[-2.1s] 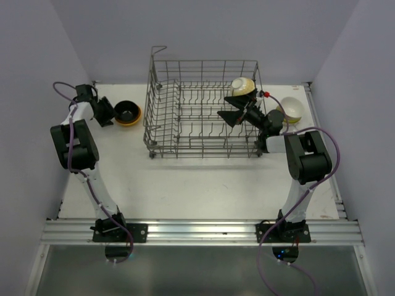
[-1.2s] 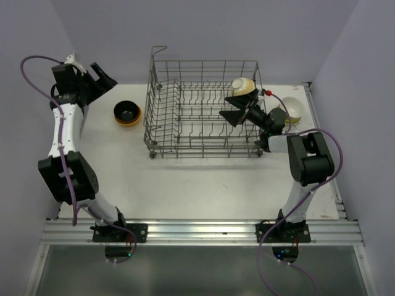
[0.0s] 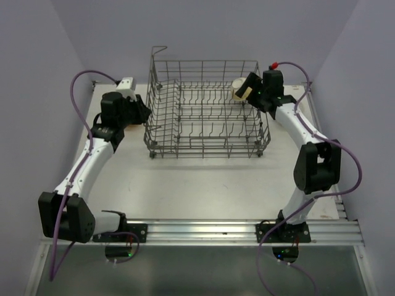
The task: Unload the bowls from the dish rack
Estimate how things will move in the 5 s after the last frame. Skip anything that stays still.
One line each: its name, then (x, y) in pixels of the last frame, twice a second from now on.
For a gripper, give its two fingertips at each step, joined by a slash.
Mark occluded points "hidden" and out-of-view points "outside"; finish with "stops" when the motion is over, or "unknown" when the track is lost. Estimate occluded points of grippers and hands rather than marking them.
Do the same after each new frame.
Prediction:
yellow patterned bowl: (242, 89) (243, 89) hidden (248, 88) (248, 85) (243, 80) (246, 81) stops
robot's right gripper: (237, 93)/(253, 104) (231, 101)/(247, 112) (233, 98)/(248, 110) (232, 89)/(248, 100) (233, 84)/(248, 94) (239, 82)/(245, 88) (238, 78)/(243, 84) (238, 77)/(246, 85) (242, 72)/(251, 81) (241, 77)/(251, 88) (240, 84)/(251, 95)

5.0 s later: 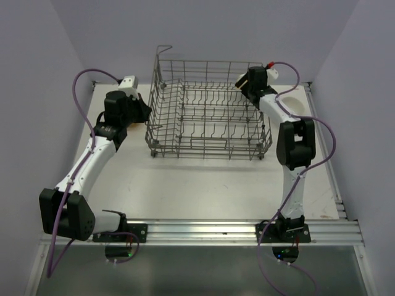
yellow patterned bowl: (248, 83) (247, 82) (246, 80) (246, 78) (246, 76) (240, 70) (231, 64) (228, 72) (226, 84) (226, 89) (228, 92)
robot's left gripper: (151, 109)/(151, 109) (152, 109)/(152, 109) (152, 109)/(152, 109) (152, 109)/(153, 109) (152, 109)/(153, 109) (150, 110)/(157, 111) (150, 113)/(169, 115) (135, 103)/(158, 106) (170, 80)/(193, 91) (214, 100)/(233, 116) (218, 91)/(236, 105)
robot's right gripper: (240, 84)/(251, 94) (240, 83)/(249, 91) (244, 82)/(248, 86) (242, 78)/(243, 79) (242, 78)/(242, 78) (242, 71)/(242, 71) (233, 61)/(233, 62) (231, 70)/(231, 71) (232, 80)/(232, 80) (231, 86)/(231, 86) (231, 88)/(231, 89)

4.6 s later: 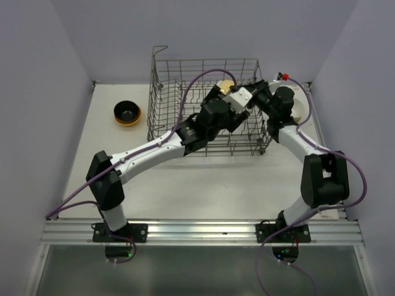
yellow patterned bowl: (226, 90) (229, 93) (226, 92) hidden hidden (105, 77) (120, 104) (124, 106) (124, 111) stops
robot's left gripper: (216, 97)/(235, 113) (216, 92)/(233, 104) (214, 92)/(215, 92) (197, 90)/(197, 90) (140, 69)/(140, 69) (95, 95)/(95, 94) (117, 107)/(117, 107) (117, 114)/(120, 111) (103, 112)/(116, 99) (100, 82)/(118, 72) (132, 101)/(153, 101)
robot's right gripper: (231, 87)/(231, 87) (231, 90)/(231, 90) (231, 90)/(231, 90) (236, 90)/(236, 92) (240, 89)/(238, 95) (234, 101)/(234, 108) (232, 107)/(233, 114) (231, 108)/(232, 115) (231, 109)/(232, 117) (230, 104)/(232, 116) (237, 88)/(252, 94)

